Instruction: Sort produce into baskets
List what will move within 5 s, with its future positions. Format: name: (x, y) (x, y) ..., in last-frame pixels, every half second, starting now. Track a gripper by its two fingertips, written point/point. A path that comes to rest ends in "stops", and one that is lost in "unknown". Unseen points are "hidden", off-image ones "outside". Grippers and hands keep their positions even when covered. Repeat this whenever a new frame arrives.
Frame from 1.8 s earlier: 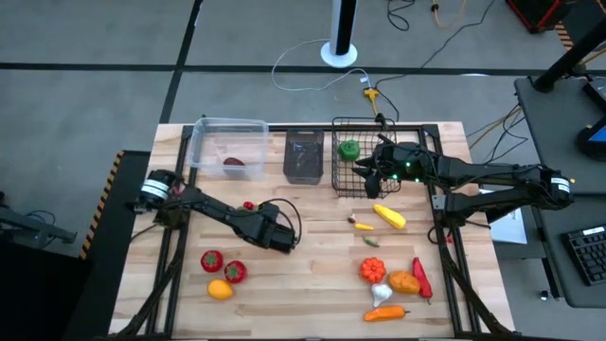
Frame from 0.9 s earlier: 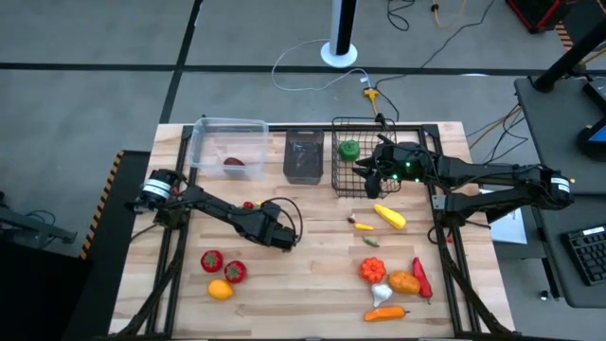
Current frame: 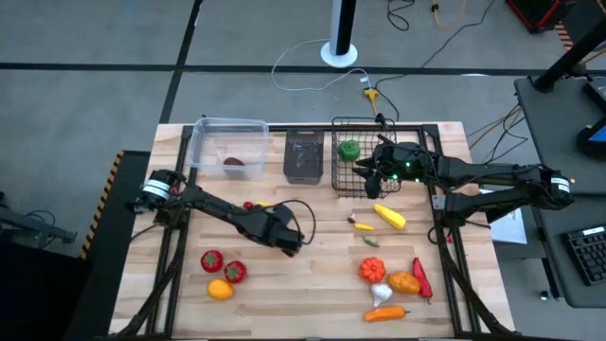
robot's left gripper: (281, 227)/(281, 227) (302, 211)/(303, 211) (304, 177)/(304, 177) (298, 160)/(298, 160) (298, 158)/(299, 160) (299, 164)/(301, 169) (302, 192)/(304, 199) (293, 207)/(295, 214) (295, 236)/(295, 244) (288, 228)/(288, 236) (286, 229)/(287, 236)
robot's right gripper: (352, 169)/(355, 164) (352, 168)/(354, 163) (351, 166)/(354, 161) (351, 167)/(354, 162) (351, 167)/(354, 161) (352, 167)/(354, 162) (347, 183)/(348, 177) (349, 209)/(349, 203) (347, 220)/(348, 213) (358, 232)/(360, 225) (373, 254)/(376, 247)

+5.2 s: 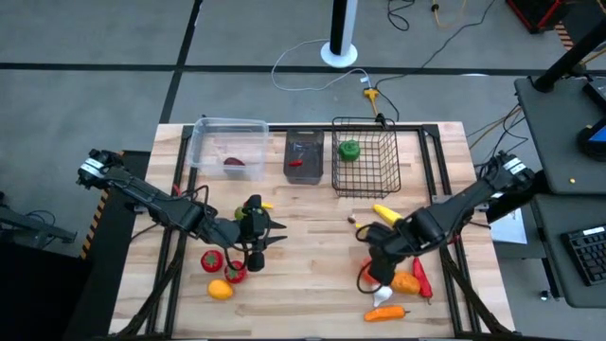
robot's right gripper: (379, 266)/(384, 257) (372, 272)/(385, 256) (368, 272)/(384, 258) (366, 272)/(385, 262) (366, 271)/(385, 262) (365, 270)/(385, 262) (363, 273)/(383, 264) stops

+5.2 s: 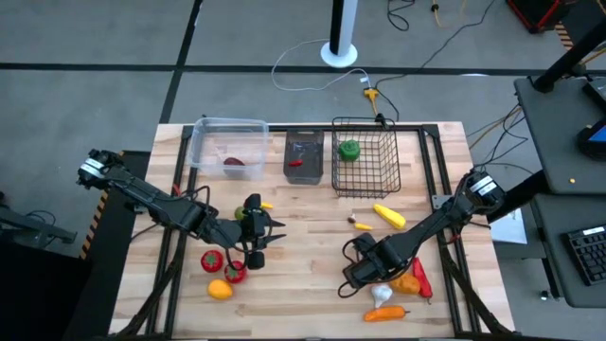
orange pumpkin: hidden hidden hidden hidden (358, 274) (357, 273) (357, 273) (356, 272) (355, 272) (351, 268) (341, 238)
robot's right gripper: (358, 271)/(375, 261) (355, 272)/(373, 261) (349, 274)/(367, 263) (346, 276)/(365, 262) (344, 275)/(354, 252) (352, 282)/(361, 258) (352, 286)/(361, 262) (352, 284)/(361, 261) (352, 283)/(360, 263) (351, 281)/(358, 264) (334, 249)/(343, 232)

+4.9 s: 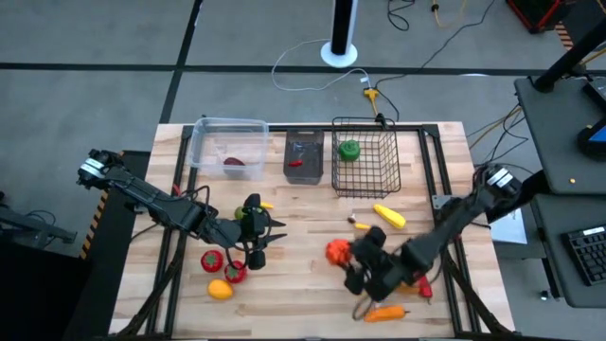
orange pumpkin: (340, 253) (346, 177) (361, 158) (373, 157) (372, 156) (370, 161) (371, 165) stops
robot's left gripper: (286, 226)/(286, 234) (284, 231)/(285, 238) (283, 231)/(284, 238) (283, 231)/(284, 238) (283, 231)/(284, 238) (283, 231)/(284, 238) (283, 231)/(284, 238) (282, 239)/(283, 246) (274, 264)/(274, 271) (267, 278)/(267, 285) (242, 276)/(244, 282)
robot's right gripper: (337, 261)/(346, 244) (343, 183)/(357, 172) (361, 166)/(376, 159) (366, 160)/(381, 153) (364, 160)/(379, 151) (361, 157)/(378, 148) (358, 157)/(373, 146) (338, 192)/(347, 177) (339, 223)/(344, 206) (340, 234)/(344, 216) (340, 238)/(344, 220)

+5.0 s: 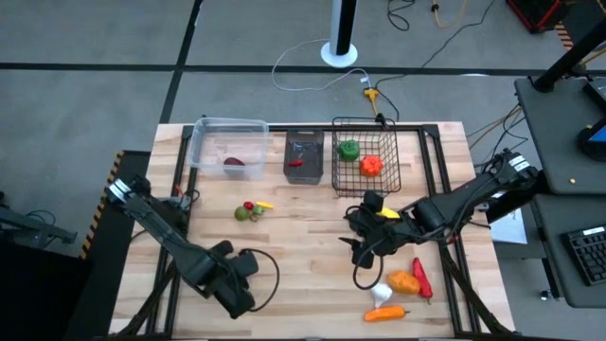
robot's left gripper: (242, 276)/(244, 282) (237, 275)/(240, 283) (227, 263)/(238, 285) (229, 261)/(240, 285) (230, 261)/(241, 283) (232, 260)/(242, 281) (240, 262)/(245, 281) (257, 213)/(261, 232) (240, 143)/(248, 161) (236, 126)/(244, 141) (237, 138)/(243, 152)

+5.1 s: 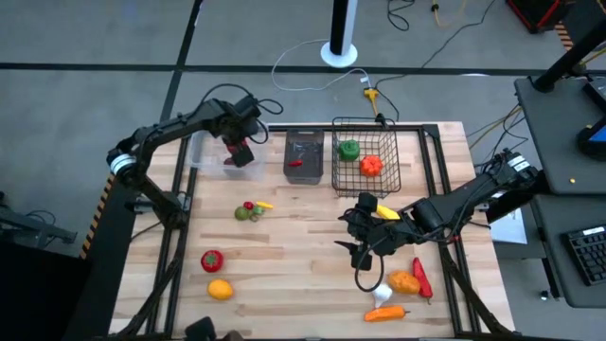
red tomato: (236, 143) (235, 143) (235, 144) (235, 144) (235, 144) (240, 150) (245, 154) stops
robot's left gripper: (235, 138)/(242, 152) (233, 139)/(240, 152) (234, 138)/(242, 153) (234, 138)/(242, 153) (234, 138)/(242, 154) (232, 136)/(241, 153) (237, 125)/(250, 143) (242, 167)/(253, 187) (247, 203)/(257, 225) (251, 212)/(261, 233) (251, 214)/(262, 234)
robot's right gripper: (336, 241)/(338, 220) (335, 241)/(337, 220) (334, 241)/(337, 220) (334, 241)/(337, 220) (333, 241)/(336, 220) (333, 241)/(336, 220) (333, 241)/(336, 220) (338, 239)/(343, 220) (349, 232)/(358, 219) (364, 242)/(373, 231) (369, 243)/(377, 233)

